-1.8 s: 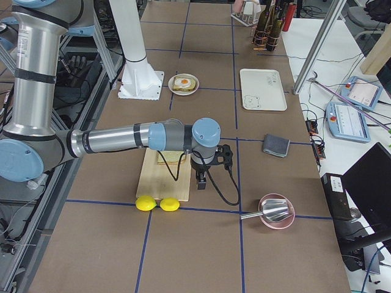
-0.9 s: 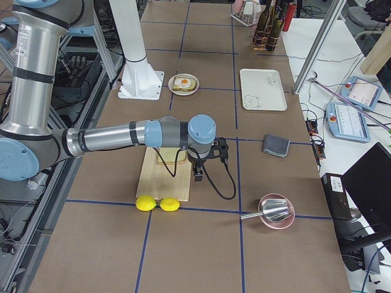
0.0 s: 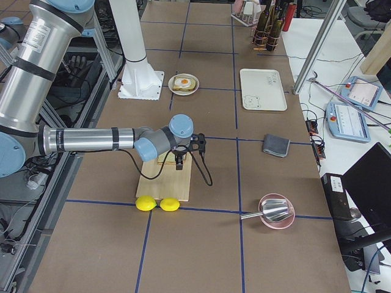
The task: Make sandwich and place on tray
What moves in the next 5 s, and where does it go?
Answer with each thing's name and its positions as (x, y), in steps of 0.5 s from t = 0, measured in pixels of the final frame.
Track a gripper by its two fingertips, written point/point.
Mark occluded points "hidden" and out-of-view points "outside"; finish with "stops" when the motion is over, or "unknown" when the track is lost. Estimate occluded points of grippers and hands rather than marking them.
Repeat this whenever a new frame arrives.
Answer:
plain bread slice: (171, 157) (171, 157) (171, 157) (171, 157) (171, 157) (171, 156) (172, 156) (172, 150) (176, 124) (180, 98) (183, 81)
robot's right gripper: (178, 148)/(179, 166) (174, 149)/(174, 166) (172, 150)/(170, 165) (171, 155)/(169, 168) (171, 157)/(170, 166) (171, 157)/(170, 166) (170, 161)/(170, 162) (171, 153)/(171, 154) (179, 125)/(179, 125) (186, 92)/(186, 92) (179, 82)/(179, 83)

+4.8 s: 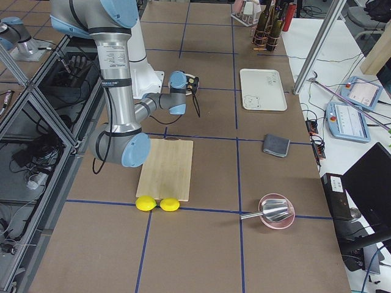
robot's left gripper: outside/(218, 0) outside/(218, 0) outside/(218, 1) outside/(218, 1) (221, 1)/(217, 4) (215, 21)/(213, 24) (197, 46)/(197, 47) (187, 64)/(188, 65) (184, 70)/(185, 71) (181, 72)/(182, 74) (180, 74)/(181, 75)
robot's right gripper: (181, 84)/(181, 84) (179, 83)/(179, 83) (180, 81)/(180, 82) (181, 82)/(180, 83) (183, 79)/(181, 88) (193, 92)/(189, 106) (198, 106)/(193, 121) (198, 113)/(194, 128) stops

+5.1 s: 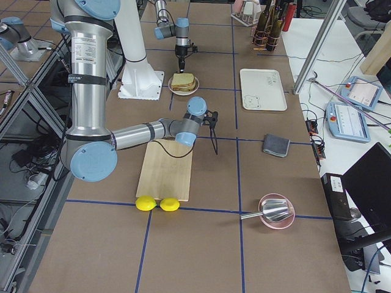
plain bread slice: (183, 80) (183, 80) (183, 80) (183, 80) (184, 80) (197, 80) (213, 81) (234, 81) (255, 80) stops
round white plate: (183, 85) (183, 85) (183, 85) (183, 85) (184, 85) (197, 86) (213, 87) (235, 86) (256, 85) stops
bread slice with fried egg: (184, 84) (184, 84) (184, 84) (184, 84) (185, 84) (197, 85) (213, 85) (234, 85) (255, 84) stops
robot's left gripper: (181, 74)/(181, 75) (181, 75)/(181, 76) (181, 76)/(181, 76) (181, 77)/(181, 77) (181, 77)/(181, 77) (184, 76)/(184, 76) (201, 78)/(201, 78) (227, 81)/(228, 81) (241, 82)/(242, 81) (244, 83)/(245, 83) (243, 83)/(248, 83)

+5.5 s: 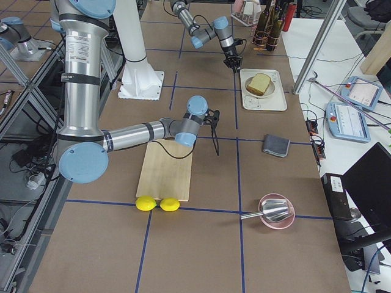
robot's left gripper: (235, 73)/(238, 73) (218, 55)/(220, 56) (216, 36)/(214, 38) (218, 14)/(216, 16) outside/(216, 2) outside outside outside outside outside outside
robot's right gripper: (199, 114)/(195, 130) (203, 124)/(200, 141) (209, 147)/(209, 165) (213, 159)/(214, 179) (214, 163)/(216, 183) (209, 164)/(211, 183) (207, 162)/(209, 182) (207, 154)/(209, 174) (206, 147)/(209, 166) (206, 148)/(209, 166) (202, 152)/(205, 171)

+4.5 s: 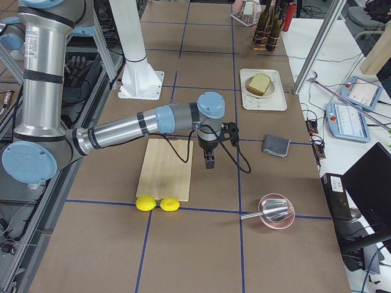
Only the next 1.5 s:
robot's right gripper: (205, 148)/(208, 167) (202, 153)/(204, 172) (201, 158)/(203, 177) (195, 165)/(196, 185)

